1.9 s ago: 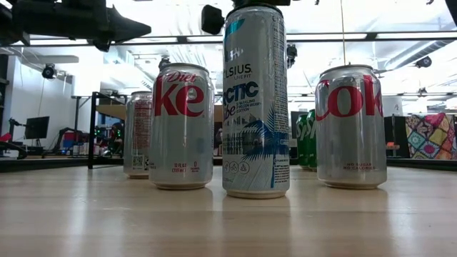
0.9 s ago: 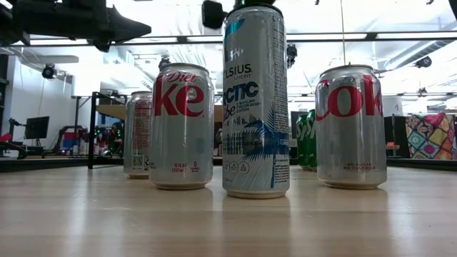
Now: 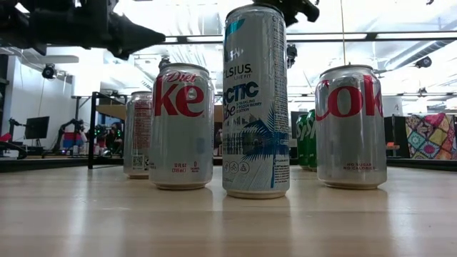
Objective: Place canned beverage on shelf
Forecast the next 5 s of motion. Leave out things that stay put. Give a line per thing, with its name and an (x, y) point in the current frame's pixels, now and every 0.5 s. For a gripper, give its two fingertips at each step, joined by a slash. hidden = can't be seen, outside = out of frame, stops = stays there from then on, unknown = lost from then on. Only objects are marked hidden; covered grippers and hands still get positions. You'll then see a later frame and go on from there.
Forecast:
robot's left gripper: (164, 37)/(164, 37) (187, 31)/(187, 31) (214, 61)/(214, 61) (224, 72)/(224, 72) (228, 77)/(228, 77) (230, 74)/(230, 74) (214, 40)/(214, 40) (183, 3)/(183, 3) (171, 10)/(171, 10) (171, 10)/(171, 10) (172, 6)/(172, 6)
robot's right gripper: (263, 41)/(263, 41) (275, 53)/(275, 53) (277, 48)/(277, 48) (281, 45)/(282, 45) (282, 48)/(282, 48) (282, 48)/(282, 48) (278, 49)/(278, 49) (261, 18)/(261, 18) (262, 22)/(262, 22) (290, 19)/(290, 19) (343, 53)/(343, 53)

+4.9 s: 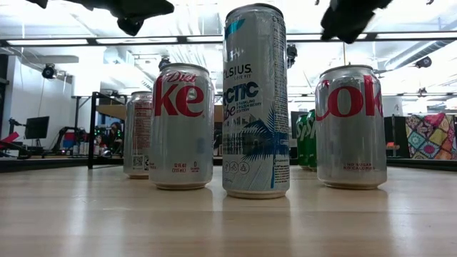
silver Diet Coke can: (351, 127) (351, 127) (351, 127) (355, 127) (362, 127) (362, 127) (362, 127) (361, 127) (360, 124) (325, 94) (240, 24)
robot's left gripper: (171, 8)/(171, 8) (173, 9)/(173, 9) (174, 5)/(174, 5) (174, 5)/(174, 5) (174, 4)/(174, 4) (178, 8)/(178, 8) (179, 6)/(179, 6) (179, 6)/(179, 6) (179, 5)/(179, 5) (179, 6)/(179, 2) (180, 7)/outside
robot's right gripper: (326, 39)/(326, 39) (352, 56)/(351, 57) (360, 46)/(343, 63) (369, 71)/(337, 90) (352, 34)/(324, 61) (374, 37)/(349, 65) (383, 51)/(356, 75) (391, 77)/(361, 94) (365, 107)/(343, 110) (331, 56)/(321, 60) outside

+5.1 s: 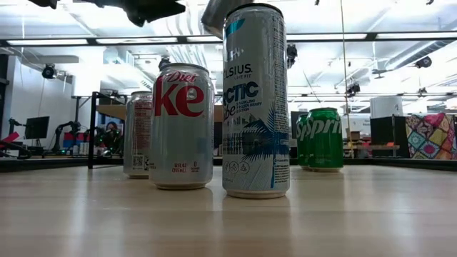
silver Diet Coke can: (223, 10) (213, 30) (210, 37) (209, 34) (207, 31) (206, 29) (177, 18) (155, 11) (146, 11) (139, 11) (140, 14)
robot's left gripper: (183, 6)/outside (194, 9)/(195, 1) (210, 21)/(214, 16) (204, 27)/(206, 25) (203, 32)/(206, 30) (206, 34)/(210, 33) (185, 25)/(189, 24) (146, 11)/(150, 5) (138, 13)/(143, 7) stops
robot's right gripper: outside (219, 13)/(221, 15) (215, 20)/(216, 20) (210, 17)/(213, 18) (209, 15)/(212, 16) (206, 12)/(211, 15) outside outside outside outside outside/(141, 1)

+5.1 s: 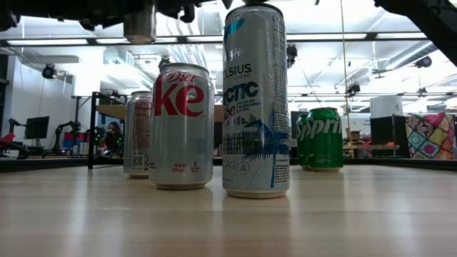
silver Diet Coke can: (141, 14) (162, 27) (161, 48) (164, 66) (167, 70) (170, 74) (174, 77) (174, 77) (174, 77) (172, 78) (168, 79)
robot's left gripper: (134, 14)/(141, 8) (119, 11)/(131, 12) (92, 9)/(107, 4) (92, 9)/(106, 3) (93, 10)/(108, 4) stops
robot's right gripper: outside/(143, 1) (148, 10)/(165, 20) (145, 38)/(163, 48) (151, 50)/(171, 57) (159, 63)/(180, 70) (162, 69)/(184, 75) (161, 64)/(187, 71) (156, 24)/(182, 30) (175, 36)/(179, 39) (190, 66)/(190, 66) (180, 64)/(180, 64)

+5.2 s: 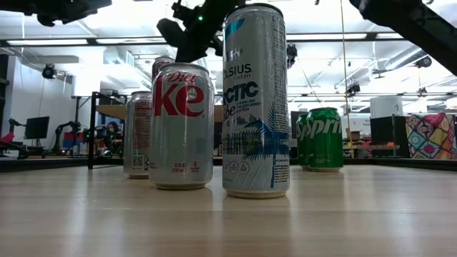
silver Diet Coke can: (165, 79) (159, 81) (159, 81) (159, 81) (159, 81) (156, 84) stops
robot's left gripper: (96, 10)/(110, 4) (104, 9)/(117, 5) (130, 15)/(136, 13) (159, 53)/(159, 53) (164, 75)/(164, 75) (160, 77)/(160, 77) (156, 76)/(156, 76) (163, 40)/(163, 40) (165, 29)/(165, 29) (159, 54)/(159, 54) (161, 62)/(161, 62)
robot's right gripper: (176, 66)/(176, 66) (170, 68)/(170, 68) (173, 36)/(173, 36) (200, 6)/(200, 6) (204, 7)/(204, 7) (205, 10)/(205, 10) (208, 13)/(208, 13) (232, 2)/(232, 2) outside stops

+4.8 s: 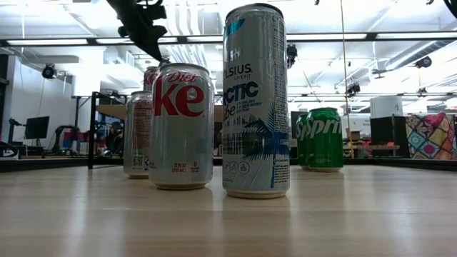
robot's left gripper: (158, 59)/(158, 59) (162, 66)/(162, 66) (156, 69)/(156, 69) (151, 69)/(151, 69) (149, 58)/(149, 58) (143, 66)/(143, 66) (147, 78)/(147, 78) (145, 78)/(145, 78) (146, 78)/(146, 78) (146, 83)/(146, 83) (148, 81)/(148, 81)

